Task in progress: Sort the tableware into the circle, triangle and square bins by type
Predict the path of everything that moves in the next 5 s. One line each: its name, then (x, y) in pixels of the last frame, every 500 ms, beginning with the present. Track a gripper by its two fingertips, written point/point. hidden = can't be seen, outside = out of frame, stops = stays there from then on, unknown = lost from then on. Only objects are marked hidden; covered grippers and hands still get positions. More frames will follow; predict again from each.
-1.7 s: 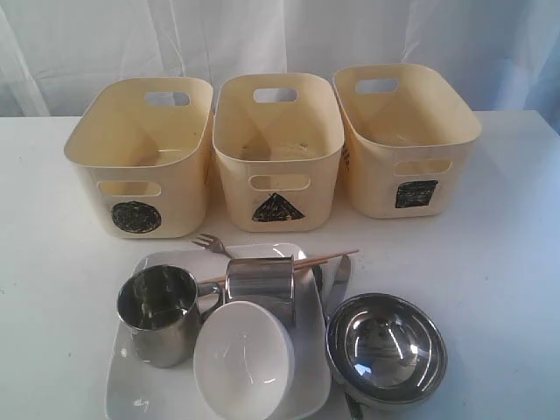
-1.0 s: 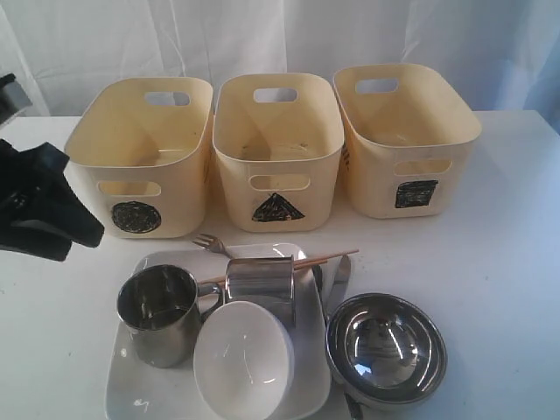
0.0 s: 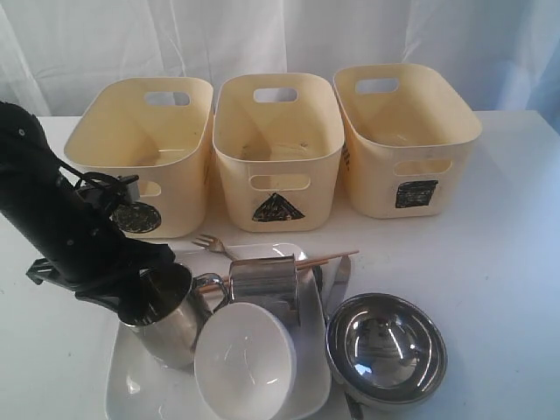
steel mug: (170, 317) (161, 245) (152, 173) (143, 101) (152, 131) (159, 154) (164, 150) (169, 146) (172, 143) stops
left gripper: (140, 311)/(130, 316) (138, 242)/(128, 249) (136, 174)/(127, 181) (134, 105)/(126, 114) (146, 115)/(131, 128) (156, 135)/(136, 151) (157, 199)/(140, 205) (159, 262)/(144, 259) (170, 317)/(156, 311) (219, 332)/(198, 345) (255, 332)/(226, 353)

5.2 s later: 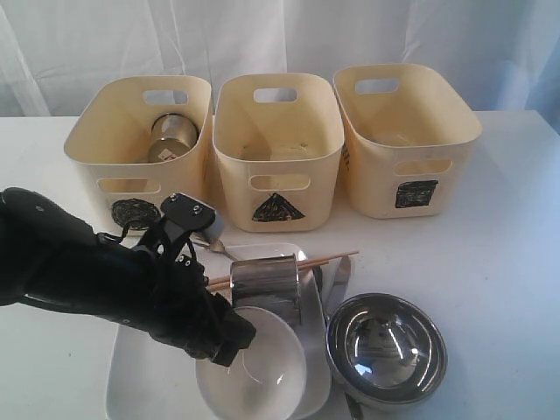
white ceramic bowl: (250, 365) (261, 357) (243, 250) (180, 150) (124, 51) (161, 115) (148, 158) (143, 165) hidden hidden hidden
left gripper: (251, 337)/(227, 361) (241, 333)/(231, 362) (216, 224)/(208, 270) (145, 128)/(161, 178) (87, 37)/(122, 73) (163, 125)/(156, 128) (168, 140)/(150, 131) (165, 113)/(142, 120) (246, 203)/(224, 207) (327, 268)/(303, 270) (372, 314)/(337, 316)

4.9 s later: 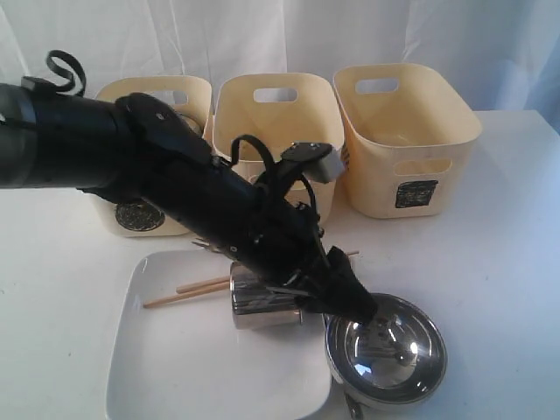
steel bowl: (386, 351) (382, 352) (378, 353) (384, 323) (359, 230) (247, 102) (156, 76) (161, 133) (163, 157) stops
wooden chopstick: (268, 270) (264, 262) (260, 254) stops
left gripper: (374, 313)/(337, 315) (363, 319)/(338, 321) (352, 325)/(338, 327) (353, 299)/(343, 302) (324, 219)/(314, 224) (218, 109)/(208, 114) (136, 79)/(128, 85) (138, 102)/(125, 109) (152, 119)/(136, 130) (185, 172)/(175, 186) (166, 206)/(157, 220)

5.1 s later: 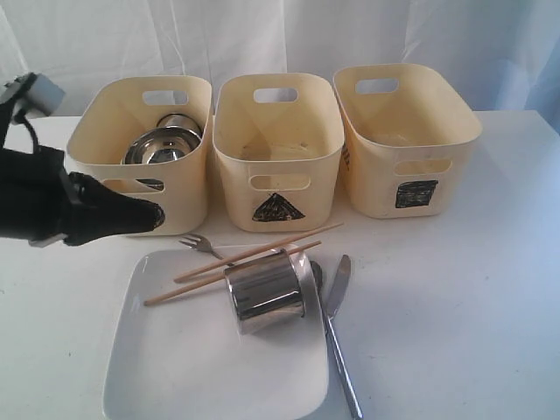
straight-sided steel mug: (265, 292) (265, 292) (265, 292) (265, 292) (265, 292) (265, 292) (265, 292) (263, 290) (259, 269) (253, 237) (244, 208)
wooden chopstick: (233, 273) (233, 273) (233, 273) (233, 273) (233, 273) (233, 273) (233, 273) (233, 273) (198, 278) (140, 291) (108, 315)
wooden chopstick: (258, 251) (258, 251) (258, 251) (258, 251) (258, 251) (258, 251) (258, 251) (258, 251) (253, 246) (247, 238) (247, 238)
small steel fork: (225, 262) (225, 262) (225, 262) (225, 262) (225, 262) (225, 262) (225, 262) (224, 262) (216, 262) (207, 262) (211, 262)
left gripper: (162, 213)/(154, 227) (125, 278)/(86, 323) (94, 327)/(33, 397) (89, 319)/(35, 387) (90, 321)/(35, 390) stops
right gripper: outside outside outside outside (379, 200)/(386, 175) (293, 253)/(296, 244) (295, 251)/(299, 242) (271, 267)/(278, 259) (257, 257)/(265, 250) (250, 228)/(257, 224) (243, 197)/(251, 194)

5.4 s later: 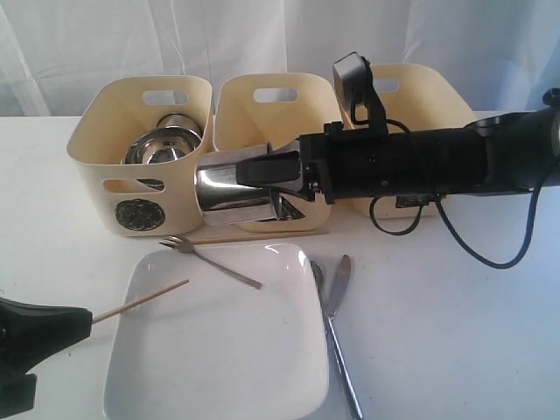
straight-sided steel mug: (237, 186) (219, 154) (174, 103) (150, 98) (154, 125) (157, 147) stops
wooden chopstick: (93, 321) (93, 321) (93, 321) (93, 321) (93, 321) (93, 321) (93, 321) (93, 321) (93, 321) (94, 325) (97, 340)
left gripper: (91, 322)/(34, 391) (88, 319)/(35, 386) (81, 311)/(36, 374) (77, 306)/(37, 367) (75, 305)/(37, 365) (78, 302)/(34, 365) (98, 295)/(26, 363) (118, 298)/(51, 341) (139, 301)/(76, 319) (152, 307)/(93, 317) (163, 306)/(115, 320)
right gripper: (237, 172)/(245, 170) (217, 160)/(224, 153) (171, 123)/(179, 116) (138, 113)/(150, 112) (118, 112)/(136, 130) (120, 136)/(145, 163) (200, 246)/(233, 252) (238, 294)/(278, 318) (275, 341)/(323, 385) (291, 361)/(344, 413) (292, 362)/(344, 414)

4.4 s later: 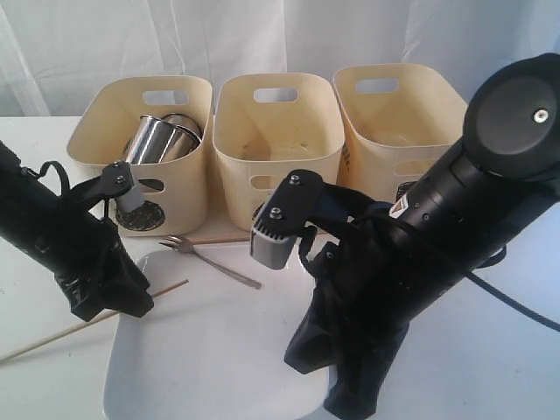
wooden chopstick: (93, 321) (96, 336) (100, 351) (92, 345) (78, 327) (132, 214) (198, 111) (231, 75) (248, 60) (257, 60) (266, 60)
left gripper: (149, 307)/(87, 316) (160, 306)/(109, 319) (171, 305)/(130, 322) (155, 314)/(128, 320) (154, 299)/(126, 310) (195, 166)/(173, 178) (240, 49)/(225, 60) (267, 15)/(250, 25) (288, 2)/(270, 10) (299, 1)/(281, 10) (311, 1)/(292, 9)
right gripper: (291, 360)/(344, 413) (292, 362)/(344, 413) (292, 363)/(345, 414) (293, 366)/(347, 416) (295, 369)/(349, 418) (298, 381)/(362, 418) (310, 401)/(395, 418) (318, 406)/(414, 418) (316, 401)/(413, 418) stops

